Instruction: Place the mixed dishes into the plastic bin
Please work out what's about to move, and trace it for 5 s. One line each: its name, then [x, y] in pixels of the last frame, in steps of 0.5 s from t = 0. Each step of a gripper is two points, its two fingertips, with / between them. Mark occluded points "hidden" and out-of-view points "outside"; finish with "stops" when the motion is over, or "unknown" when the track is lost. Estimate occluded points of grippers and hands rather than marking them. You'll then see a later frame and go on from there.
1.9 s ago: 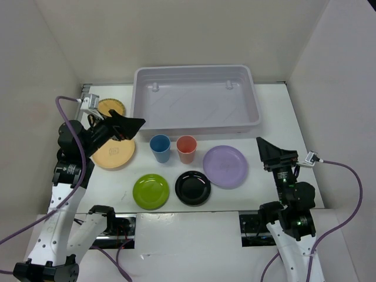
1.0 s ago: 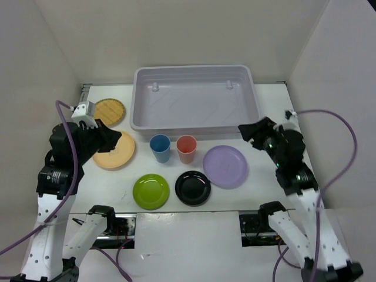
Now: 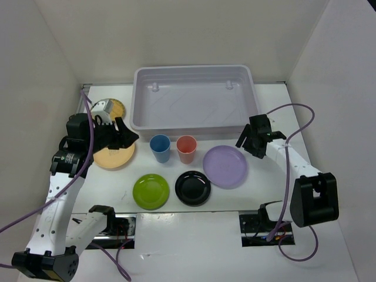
purple plate: [225, 166] [225, 166] [223, 166] [218, 162] [214, 158] [212, 165] [216, 165] [213, 144] [212, 101] [211, 96] [212, 90]
robot's left gripper: [128, 135]/[138, 136] [126, 133]/[139, 134] [125, 131]/[139, 132] [124, 129]/[138, 131] [123, 129]/[138, 130] [124, 126]/[139, 128] [126, 125]/[141, 127] [128, 124]/[143, 127] [132, 123]/[145, 126] [129, 122]/[144, 125] [127, 124]/[143, 126]
robot's right gripper: [239, 147]/[253, 154] [237, 153]/[251, 160] [234, 155]/[248, 163] [235, 162]/[242, 167] [232, 168]/[232, 168] [230, 176]/[230, 176] [238, 176]/[238, 176] [237, 160]/[237, 160] [231, 111]/[231, 111] [227, 106]/[227, 106] [226, 98]/[227, 98]

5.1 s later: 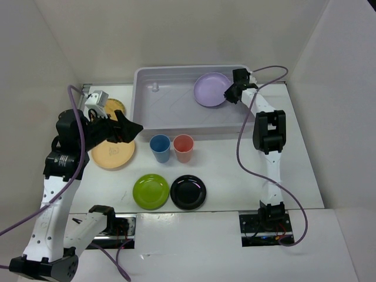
light orange plate: [113, 149] [113, 149] [113, 149] [113, 149] [113, 149] [114, 148] [119, 145] [119, 146] [108, 148] [105, 88] [150, 76]
robot's left gripper: [126, 124]/[142, 126] [101, 129]/[121, 124] [108, 142]/[117, 134] [112, 156]/[118, 144] [118, 167]/[121, 157] [121, 169]/[123, 158] [121, 163]/[122, 159] [115, 165]/[115, 165] [106, 168]/[106, 168] [95, 111]/[95, 111] [140, 82]/[140, 82]
robot's right gripper: [226, 98]/[227, 99] [225, 86]/[235, 96] [227, 75]/[239, 85] [224, 79]/[237, 88] [220, 91]/[232, 99] [220, 91]/[232, 99] [220, 90]/[233, 97] [221, 89]/[234, 96] [220, 89]/[234, 97] [221, 89]/[234, 97] [225, 85]/[238, 94]

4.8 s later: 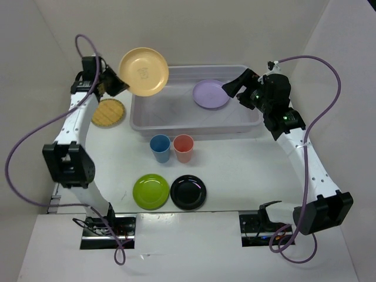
light orange plate: [143, 72] [164, 83] [168, 84] [171, 91] [173, 96] stops
black plate: [188, 192] [188, 192] [188, 192] [188, 192] [188, 192] [188, 192] [182, 189] [187, 190] [183, 181] [191, 124] [203, 94]
green plate: [151, 192] [151, 192] [151, 192] [151, 192] [151, 192] [151, 192] [146, 191] stops
robot's left gripper: [128, 86]/[128, 86] [149, 93]/[149, 93] [154, 95]/[154, 95] [154, 102]/[162, 96] [118, 59]/[131, 51] [87, 104]/[107, 99] [106, 152]/[125, 147] [109, 145]/[127, 140] [110, 144]/[129, 139] [111, 145]/[130, 141] [117, 165]/[134, 159]
robot's right gripper: [224, 86]/[237, 94] [225, 85]/[238, 94] [227, 100]/[242, 108] [218, 136]/[234, 141] [193, 184]/[210, 185] [196, 187]/[209, 189] [198, 188]/[199, 188] [205, 188]/[205, 188] [203, 186]/[203, 186] [211, 109]/[211, 109] [212, 101]/[212, 101]

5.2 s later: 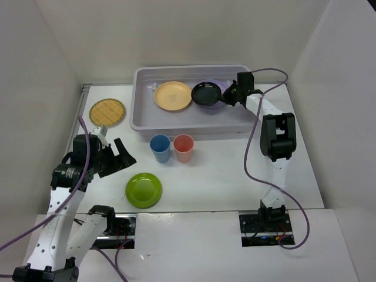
black plate: [206, 94] [211, 89] [211, 95] stops
woven bamboo plate: [107, 112] [107, 112] [107, 112] [107, 112] [107, 112] [107, 112] [108, 112] [109, 108] [94, 88] [144, 78] [177, 88]
robot's left gripper: [118, 167]/[135, 160] [122, 177]/[137, 167] [128, 180]/[143, 168] [113, 136]/[128, 122] [96, 137]/[99, 122] [97, 134]/[99, 120] [98, 130]/[99, 119] [105, 119]/[105, 119] [86, 96]/[86, 96] [131, 79]/[131, 79] [167, 97]/[167, 97]
robot's right gripper: [219, 98]/[219, 98] [223, 91]/[223, 91] [221, 93]/[229, 101] [216, 61]/[229, 71] [190, 99]/[204, 101] [195, 106]/[210, 107] [197, 106]/[212, 107] [199, 102]/[215, 104] [205, 110]/[220, 112] [205, 115]/[220, 117] [207, 115]/[222, 116]

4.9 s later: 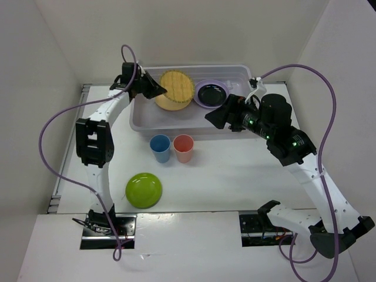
woven bamboo plate: [177, 86] [176, 93] [172, 95] [167, 97] stops
green plate: [143, 190] [143, 190] [143, 190] [143, 190] [143, 190] [143, 190] [143, 190] [143, 190] [145, 190] [153, 190] [188, 119]
robot's left gripper: [165, 91]/[165, 91] [166, 97]/[166, 97] [158, 103]/[164, 94] [148, 91]/[156, 79] [143, 57]/[151, 45] [90, 59]/[102, 54] [101, 73]/[111, 66] [101, 73]/[111, 67] [103, 76]/[113, 69] stops
robot's right gripper: [207, 115]/[222, 116] [208, 116]/[223, 118] [208, 117]/[223, 118] [200, 158]/[213, 158] [174, 194]/[187, 193] [155, 200]/[166, 202] [152, 194]/[160, 198] [153, 194]/[157, 197] [155, 196]/[155, 196] [170, 197]/[170, 197] [211, 103]/[211, 103]

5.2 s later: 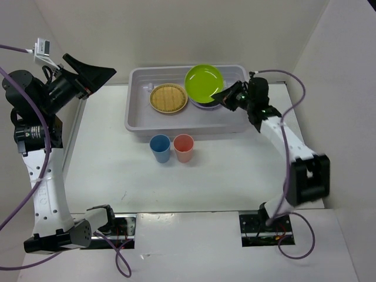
green plate: [204, 83] [201, 90] [204, 90] [207, 93] stops
blue cup: [160, 148] [160, 148] [160, 148] [160, 148] [160, 148] [161, 148] [152, 140] [147, 105] [148, 111] [144, 114] [144, 114]
robot's left gripper: [105, 76]/[114, 70] [108, 88]/[118, 81] [110, 108]/[121, 101] [112, 127]/[125, 120] [138, 142]/[151, 138] [151, 144]/[156, 143] [144, 140]/[144, 140] [139, 98]/[139, 98] [138, 108]/[138, 108] [133, 112]/[138, 112] [126, 111]/[142, 109]
robot's right gripper: [213, 96]/[213, 96] [208, 94]/[208, 94] [211, 101]/[211, 101] [212, 92]/[220, 102] [205, 68]/[217, 76] [211, 75]/[224, 81] [217, 71]/[230, 77] [214, 84]/[227, 89] [189, 118]/[204, 119] [184, 133]/[200, 133] [185, 137]/[201, 136]

